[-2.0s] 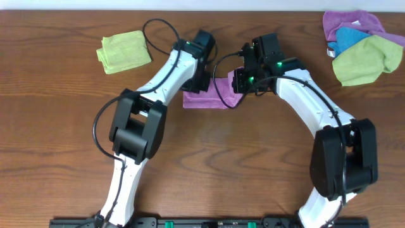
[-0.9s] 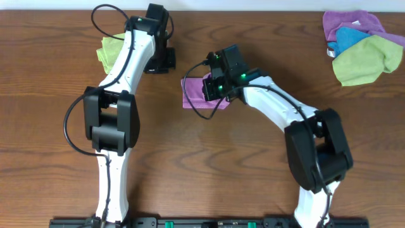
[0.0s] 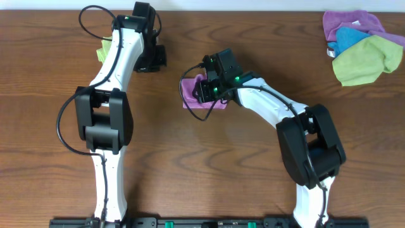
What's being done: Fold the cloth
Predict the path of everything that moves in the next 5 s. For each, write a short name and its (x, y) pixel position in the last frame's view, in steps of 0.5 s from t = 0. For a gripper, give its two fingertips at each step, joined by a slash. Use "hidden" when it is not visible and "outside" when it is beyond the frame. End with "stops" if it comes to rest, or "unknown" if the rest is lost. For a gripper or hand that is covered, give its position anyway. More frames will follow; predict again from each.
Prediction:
purple cloth: (204, 92) (205, 91) (205, 91) (205, 91) (205, 91) (205, 91) (205, 91) (205, 91) (205, 91) (214, 92) (209, 77)
robot's left gripper: (158, 70)/(159, 70) (145, 67)/(145, 67) (166, 73)/(166, 72) (177, 73)/(178, 73) (176, 95)/(202, 96) (184, 92)/(208, 92) (170, 100)/(193, 96) (178, 105)/(199, 98) (180, 102)/(200, 95) (202, 104)/(203, 104) (197, 82)/(198, 81)
robot's right gripper: (192, 94)/(205, 91) (184, 87)/(209, 82) (220, 80)/(248, 77) (262, 88)/(296, 86) (269, 108)/(303, 108) (272, 110)/(306, 110) (284, 110)/(318, 114) (282, 111)/(316, 114) stops

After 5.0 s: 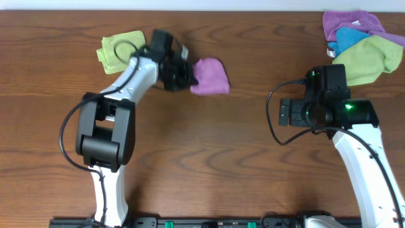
purple cloth: (209, 77) (168, 44) (136, 40) (132, 43) (127, 46) (125, 48) stops
robot's left gripper: (197, 82)/(198, 81) (159, 48)/(160, 48) (126, 47)/(127, 47) (128, 63)/(128, 63) (115, 57)/(116, 57) (99, 53)/(126, 56) (63, 30)/(94, 30) (77, 41)/(109, 37) (95, 59)/(134, 55) (98, 121)/(136, 116) (98, 125)/(136, 118)
robot's right gripper: (281, 112)/(315, 115) (281, 105)/(314, 108) (280, 100)/(313, 103) (279, 103)/(313, 105) (279, 104)/(312, 106) (278, 105)/(311, 107) (278, 105)/(311, 107) (276, 98)/(308, 100) (304, 121)/(344, 126) (320, 158)/(364, 165) (320, 158)/(364, 165)

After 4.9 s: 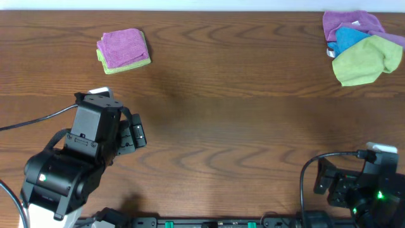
robot's left gripper: (98, 125)/(136, 118) (98, 125)/(136, 118) outside/(45, 89) (46, 127)/(86, 117) (80, 129)/(115, 126) (88, 133)/(122, 131) stops
robot's right gripper: (320, 158)/(364, 165) (320, 158)/(364, 165) (320, 158)/(364, 165) (320, 158)/(364, 165) (320, 158)/(364, 165) (320, 158)/(364, 166) (320, 158)/(364, 166) (320, 158)/(364, 166) (320, 158)/(364, 166) (341, 152)/(389, 161) (301, 139)/(337, 145)

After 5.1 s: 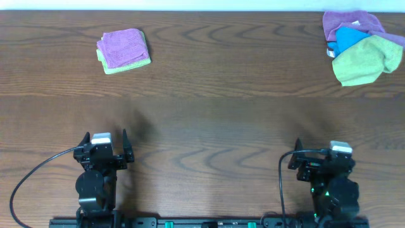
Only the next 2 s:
robot's right gripper: (298, 140)/(333, 145) (292, 144)/(325, 149) stops

